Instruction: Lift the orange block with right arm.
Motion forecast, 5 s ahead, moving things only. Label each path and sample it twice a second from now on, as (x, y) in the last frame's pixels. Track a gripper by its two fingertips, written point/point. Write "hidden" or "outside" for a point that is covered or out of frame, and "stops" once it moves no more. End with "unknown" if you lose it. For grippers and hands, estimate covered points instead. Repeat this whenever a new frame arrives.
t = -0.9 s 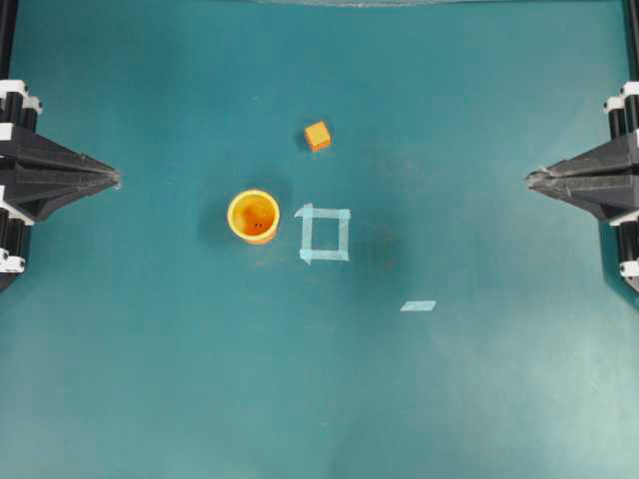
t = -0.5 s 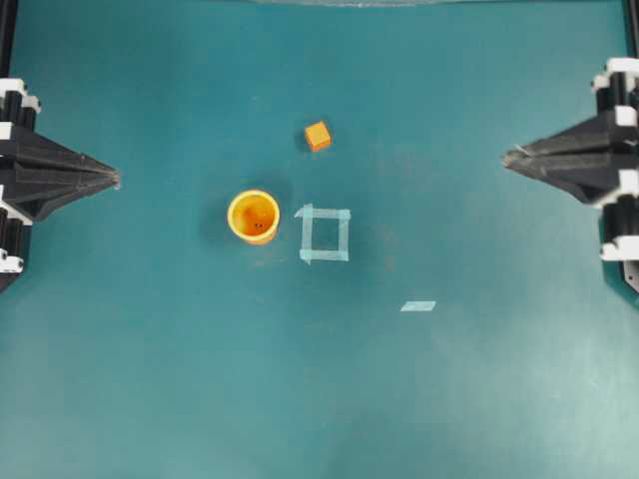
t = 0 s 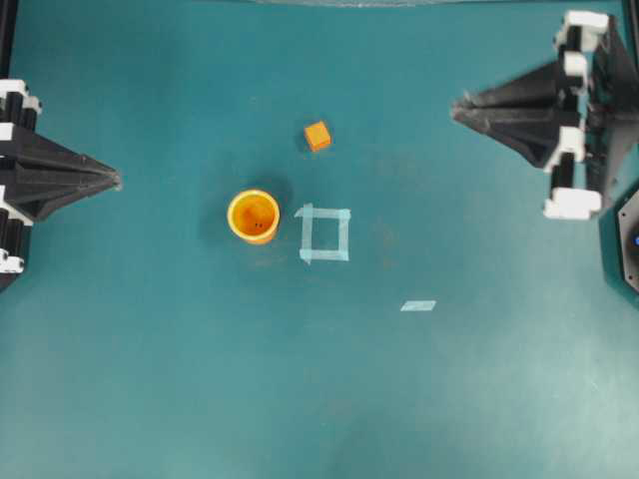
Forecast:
robot's right gripper: (457, 136)/(461, 87) (365, 104)/(384, 30) (295, 93)/(333, 49) (283, 101)/(330, 68) (290, 117)/(338, 87) (291, 144)/(336, 114) (292, 151)/(336, 122) (299, 149)/(331, 127) (294, 140)/(328, 118) (285, 115)/(322, 92) (282, 96)/(322, 73)

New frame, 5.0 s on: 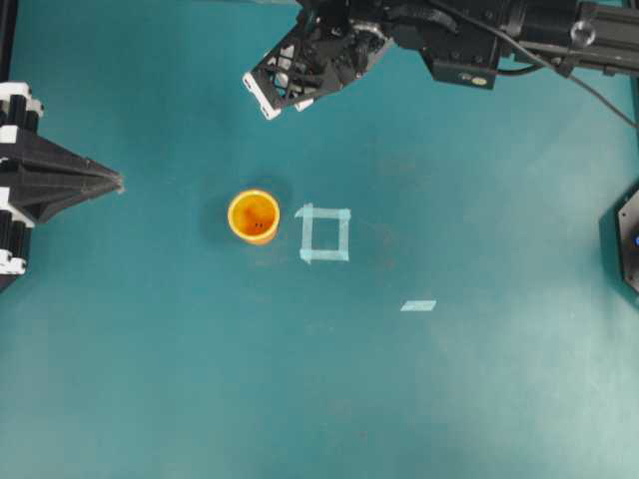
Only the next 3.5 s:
robot's right gripper: (282, 95)/(322, 71) (282, 80)/(325, 56) (285, 78)/(328, 53) stops

